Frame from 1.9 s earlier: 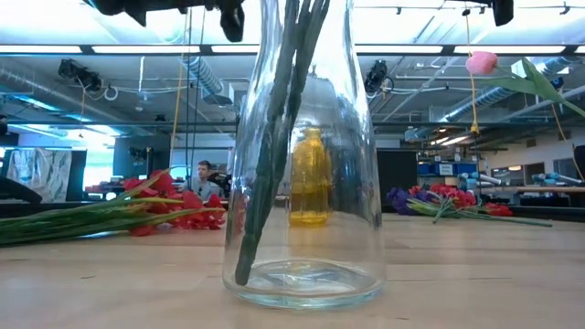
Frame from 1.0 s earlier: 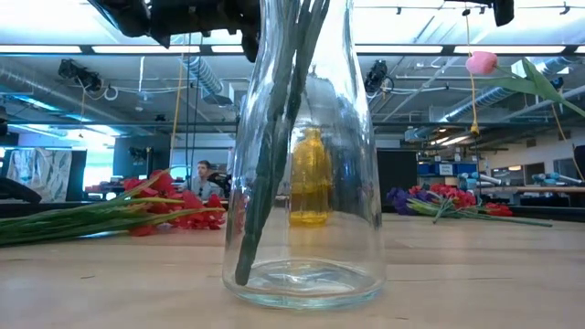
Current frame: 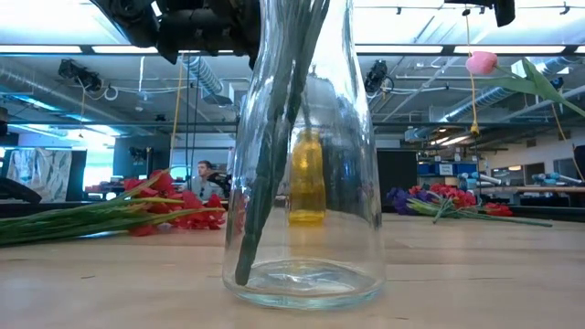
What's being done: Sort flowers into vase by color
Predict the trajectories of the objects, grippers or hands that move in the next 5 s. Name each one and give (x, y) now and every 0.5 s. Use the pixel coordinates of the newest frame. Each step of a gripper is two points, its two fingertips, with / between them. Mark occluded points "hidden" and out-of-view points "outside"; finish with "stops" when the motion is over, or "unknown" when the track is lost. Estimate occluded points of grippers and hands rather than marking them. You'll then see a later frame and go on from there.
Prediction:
red flower with long stem: (291, 61) (288, 66) (285, 70) stops
robot's left gripper: (305, 31)/(304, 27) (305, 49)/(302, 34) (305, 61)/(301, 25) (299, 80)/(295, 36) (281, 91)/(281, 62) (226, 109)/(224, 86) (200, 76)/(208, 59) (177, 58)/(196, 43) (139, 63)/(155, 47) (160, 102)/(169, 79) (169, 111)/(176, 88)
robot's right gripper: outside/(443, 5) outside/(443, 5) outside/(443, 5) outside/(443, 4) outside/(443, 6) outside/(445, 12) (442, 1)/(446, 16) (446, 15)/(454, 27) (474, 20)/(484, 31) (490, 34)/(502, 45) (490, 12)/(500, 28)

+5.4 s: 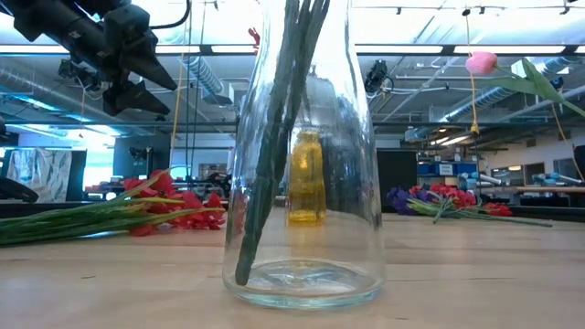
robot's left gripper: (168, 112)/(175, 90) (158, 122)/(165, 102) (155, 124)/(162, 105) (156, 124)/(160, 106) (157, 124)/(160, 106) (156, 123)/(160, 105) (155, 123)/(159, 102) (154, 122)/(158, 100) (154, 122)/(157, 99) (152, 121)/(157, 96) (153, 120)/(159, 95)

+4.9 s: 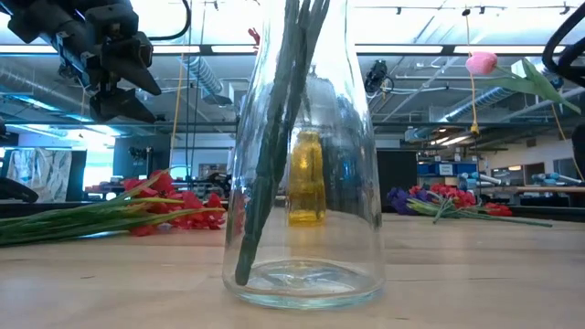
pink tulip with green stem: hidden hidden (569, 207) (546, 162) (532, 89) (505, 35) (539, 27) (551, 31) (558, 26) hidden hidden
robot's left gripper: (153, 121)/(159, 95) (155, 120)/(160, 93) (155, 120)/(160, 94) (155, 120)/(161, 95) (156, 120)/(160, 95) (156, 120)/(160, 95) (157, 122)/(164, 100) (156, 125)/(167, 103) stops
robot's right gripper: outside outside outside outside (563, 92)/(565, 92) (486, 38)/(487, 38) outside outside outside outside outside

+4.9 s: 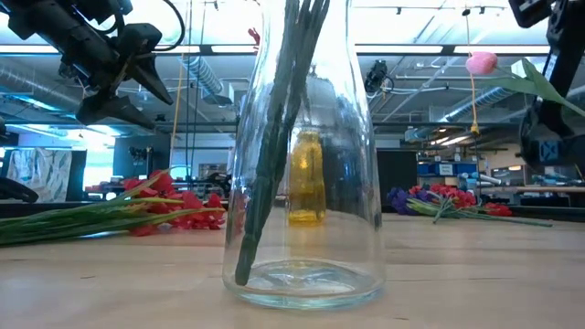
pink tulip with green stem: hidden hidden hidden hidden hidden (576, 23) (575, 23) hidden hidden (575, 23) (560, 35)
robot's left gripper: (153, 127)/(171, 105) (153, 134)/(172, 113) (157, 142)/(177, 122) (161, 140)/(180, 120) (161, 140)/(180, 120) (165, 138)/(183, 117) (166, 136)/(184, 115) (166, 140)/(185, 120) (170, 145)/(189, 125) (170, 145)/(189, 125) (174, 142)/(192, 122)
robot's right gripper: outside outside outside (582, 1)/(580, 2) outside (573, 6)/(571, 7) outside/(583, 14) outside outside outside (554, 24)/(552, 26)

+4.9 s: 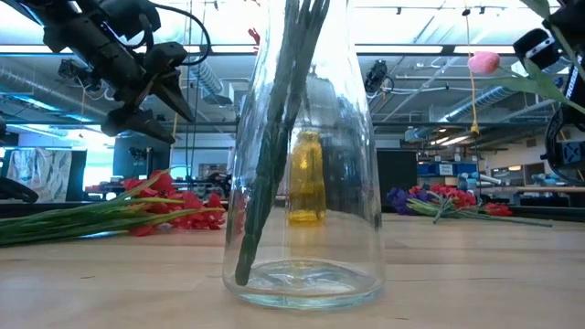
pink tulip with green stem: (559, 35) (561, 35) (563, 33) (561, 33) (559, 33) (535, 61) (516, 145) (512, 213) stops
robot's left gripper: (174, 142)/(192, 122) (174, 142)/(192, 122) (174, 142)/(192, 121) (174, 142)/(192, 121) (176, 140)/(194, 120) (176, 140)/(194, 119) (176, 140)/(194, 119) (187, 130)/(204, 105) (200, 113)/(213, 82) (195, 117)/(206, 87) (192, 122)/(201, 96)
robot's right gripper: (551, 22)/(550, 24) (555, 24)/(554, 25) (557, 21)/(555, 22) (553, 24)/(551, 25) (554, 23)/(552, 24) (558, 21)/(550, 26) (554, 28)/(551, 30) outside outside outside (457, 13)/(459, 18)

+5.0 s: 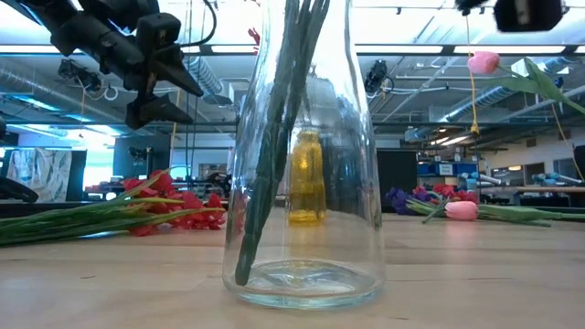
robot's left gripper: (192, 122)/(201, 96) (181, 134)/(188, 113) (181, 135)/(189, 115) (208, 97)/(216, 64) (202, 106)/(211, 75) (202, 106)/(212, 74) (203, 106)/(213, 74) (205, 103)/(215, 71) stops
robot's right gripper: (462, 5)/(464, 11) (541, 52)/(543, 55) outside outside outside outside outside outside outside outside outside

